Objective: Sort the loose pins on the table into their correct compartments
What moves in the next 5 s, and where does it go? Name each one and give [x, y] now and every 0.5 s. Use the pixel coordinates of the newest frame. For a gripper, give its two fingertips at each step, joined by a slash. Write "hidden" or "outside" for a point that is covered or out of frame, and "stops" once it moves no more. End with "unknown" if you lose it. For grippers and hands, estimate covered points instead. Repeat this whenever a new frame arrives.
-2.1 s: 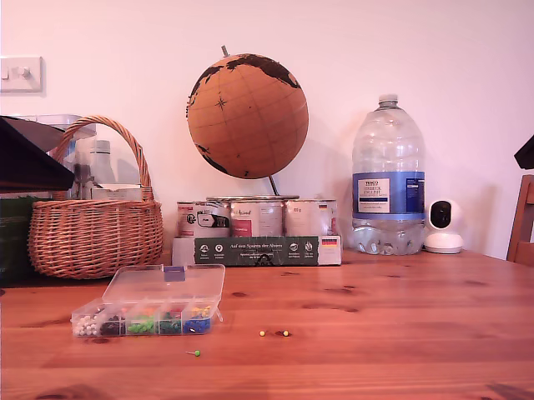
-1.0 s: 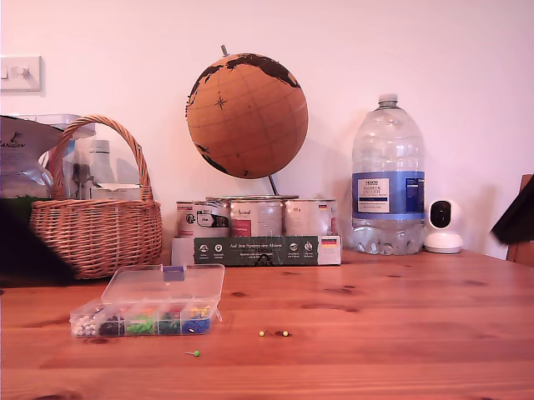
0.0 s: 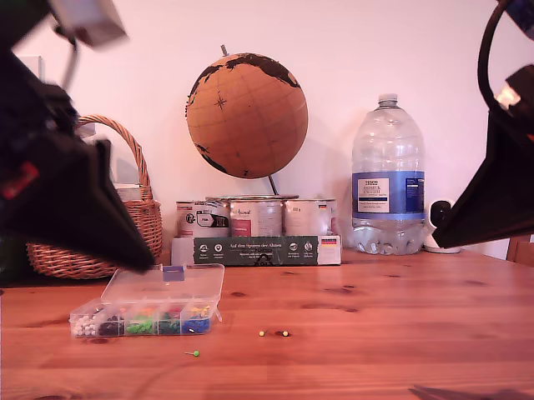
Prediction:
robot's left gripper: [151, 270]/[151, 270] [185, 273]/[185, 273] [199, 291]/[198, 293] [187, 299]/[178, 308] [206, 312]/[197, 321] [212, 322]/[203, 330] [201, 326]/[191, 333] [200, 343]/[190, 351] [202, 344]/[192, 352] [200, 351]/[191, 358] [197, 356]/[196, 357]
robot's right gripper: [437, 243]/[438, 244] [437, 247]/[438, 247] [437, 247]/[438, 247] [410, 215]/[411, 215] [390, 257]/[391, 258] [375, 243]/[376, 243] [372, 242]/[373, 242] [373, 245]/[374, 245] stops

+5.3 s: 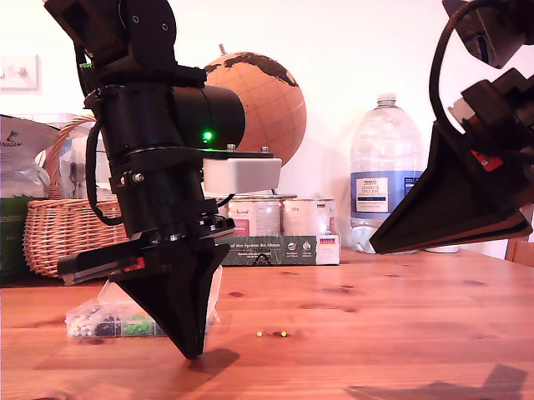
robot's left gripper: [196, 357]/[196, 358] [179, 357]/[179, 357] [201, 309]/[201, 310] [159, 297]/[159, 297] [144, 288]/[144, 288] [148, 285]/[148, 285] [148, 295]/[149, 295] [148, 303]/[149, 303] [147, 303]/[148, 303] [184, 249]/[184, 249] [228, 123]/[229, 123]
robot's right gripper: [372, 248]/[373, 248] [374, 251]/[374, 251] [374, 251]/[375, 251] [375, 252]/[375, 252] [375, 252]/[375, 252] [375, 252]/[375, 252] [375, 252]/[375, 252] [375, 252]/[375, 252] [375, 252]/[375, 252] [368, 240]/[369, 240] [372, 223]/[373, 223]

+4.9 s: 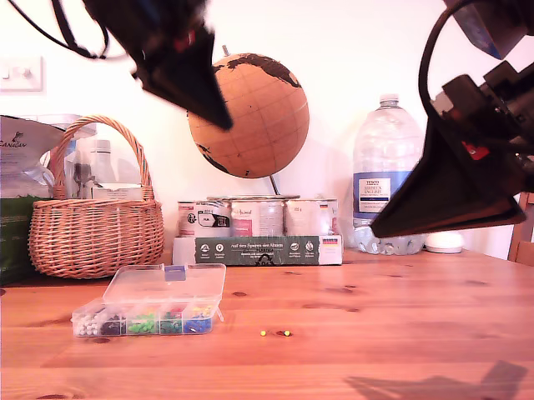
robot's left gripper: [230, 128]/[230, 128] [195, 158]/[195, 158] [175, 242]/[175, 242] [182, 229]/[182, 229] stops
robot's right gripper: [374, 233]/[374, 233] [338, 179]/[339, 180] [312, 213]/[313, 214] [299, 263]/[300, 263] [305, 282]/[306, 282] [269, 271]/[270, 271] [292, 281]/[293, 282] [277, 303]/[288, 305] [284, 318]/[296, 319] [285, 335]/[296, 336] [285, 334]/[296, 335]

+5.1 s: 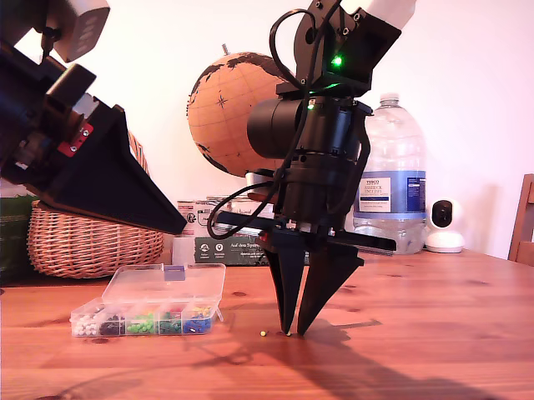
robot's right gripper: [287, 334]/[298, 335] [274, 334]/[285, 334] [287, 338]/[298, 338] [282, 337]/[293, 336] [280, 337]/[288, 336] [284, 338]/[285, 338] [285, 340]/[286, 340] [284, 328]/[286, 328] [268, 303]/[269, 303] [224, 248]/[225, 248] [206, 237]/[207, 237]

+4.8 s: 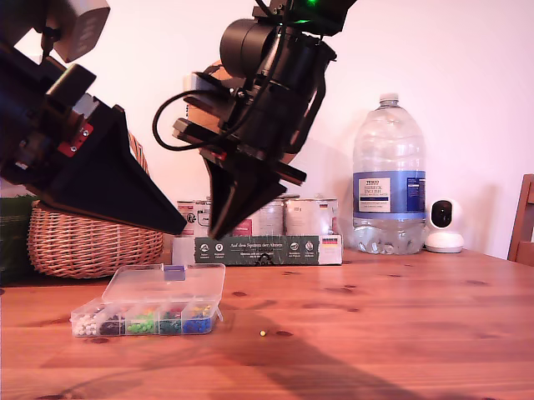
robot's right gripper: [210, 238]/[211, 238] [205, 250]/[206, 250] [203, 265]/[204, 265] [201, 280]/[202, 280] [201, 279]/[203, 279] [199, 278]/[203, 278] [240, 304]/[241, 304] [259, 308]/[260, 308] [252, 307]/[252, 307] [264, 308]/[267, 308] [270, 303]/[277, 303]

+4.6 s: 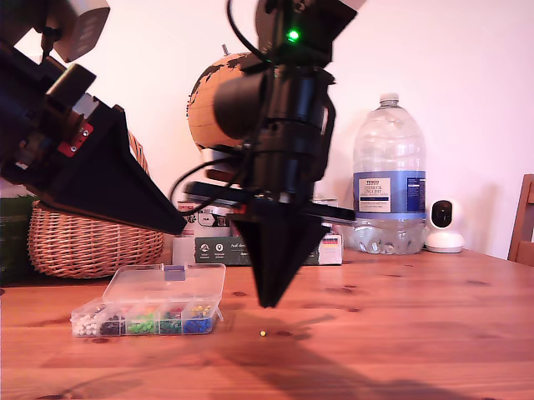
robot's right gripper: [269, 307]/[274, 307] [269, 304]/[276, 304] [260, 306]/[267, 306] [255, 304]/[262, 304] [259, 306]/[266, 306] [258, 323]/[265, 323] [252, 332]/[260, 331] [255, 333]/[262, 333] [253, 336]/[260, 335] [251, 336]/[261, 335] [252, 333]/[263, 332]

